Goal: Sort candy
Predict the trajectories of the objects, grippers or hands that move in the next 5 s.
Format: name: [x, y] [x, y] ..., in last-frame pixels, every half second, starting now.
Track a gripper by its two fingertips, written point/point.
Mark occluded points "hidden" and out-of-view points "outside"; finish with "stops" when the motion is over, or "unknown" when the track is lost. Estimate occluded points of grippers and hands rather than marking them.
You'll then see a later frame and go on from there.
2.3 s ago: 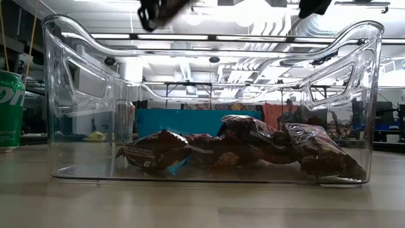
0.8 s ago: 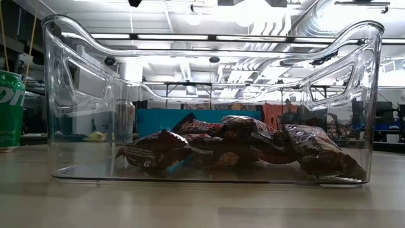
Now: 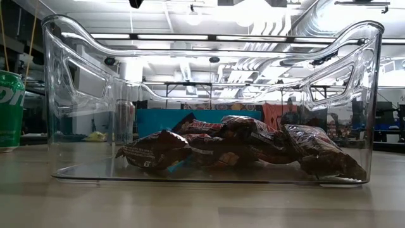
brown candy packet: hidden hidden hidden hidden hidden hidden hidden [252, 20] [259, 70] [280, 151] [280, 151]
robot's left gripper: outside outside outside outside outside outside outside [174, 3]/outside [174, 3]/outside outside [178, 5]/outside
robot's right gripper: outside outside outside outside outside outside outside outside [240, 8]/[238, 19] outside [254, 37]/[264, 41]

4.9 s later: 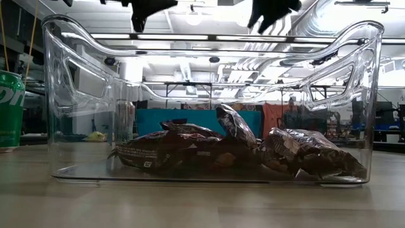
yellow candy packet: hidden hidden hidden hidden hidden hidden [260, 80] [231, 11] [225, 1] [224, 1] hidden
robot's left gripper: [178, 2]/outside [176, 18]/[179, 2] [175, 28]/[178, 14] [172, 39]/[175, 26] [172, 41]/[174, 28] [171, 43]/[174, 30] [170, 45]/[174, 33] [178, 11]/outside outside outside outside
robot's right gripper: [248, 27]/[258, 32] [261, 63]/[267, 66] [281, 86]/[292, 85] [308, 128]/[320, 123] [311, 145]/[323, 140] [321, 146]/[322, 145] [262, 83]/[262, 83] outside outside outside [210, 87]/[211, 87]

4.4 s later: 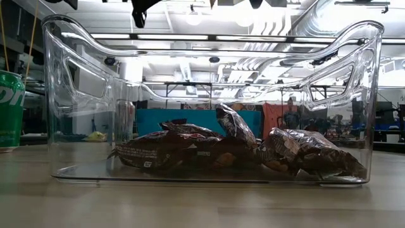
yellow candy packet: [96, 137] [96, 137] [96, 137] [96, 137] [96, 137] [96, 137] [96, 137] [95, 137] [94, 137] [94, 137] [114, 125]
robot's left gripper: outside outside outside [174, 0]/outside [174, 1]/outside [147, 40]/[155, 34] [116, 85]/[126, 85] [104, 118]/[115, 119] [97, 131]/[108, 134] [97, 137]/[102, 139] [108, 125]/[108, 125]
robot's right gripper: outside [211, 73]/[211, 73] [207, 96]/[216, 102] outside/[211, 7] outside outside outside outside outside stops

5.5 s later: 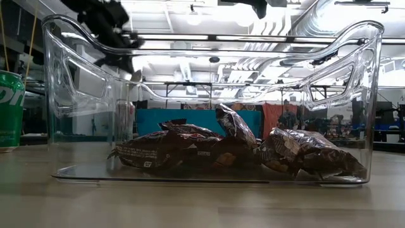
yellow candy packet: [135, 79] [175, 28] [178, 38] [180, 47] hidden hidden hidden hidden hidden hidden hidden
robot's left gripper: [134, 77]/[134, 77] [171, 28]/[171, 28] [178, 43]/[178, 43] [177, 45]/[177, 45] [179, 68]/[181, 66] [174, 81]/[179, 77] [174, 14]/[174, 3] outside outside outside outside

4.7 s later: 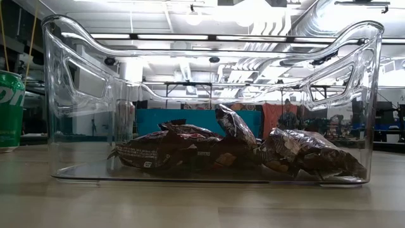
robot's left gripper: outside outside outside outside [100, 22]/[100, 22] [102, 53]/[102, 53] stops
robot's right gripper: outside outside outside outside outside outside outside [300, 4]/[300, 4] [322, 24]/[322, 24] [325, 59]/[325, 59] [325, 61]/[325, 61]

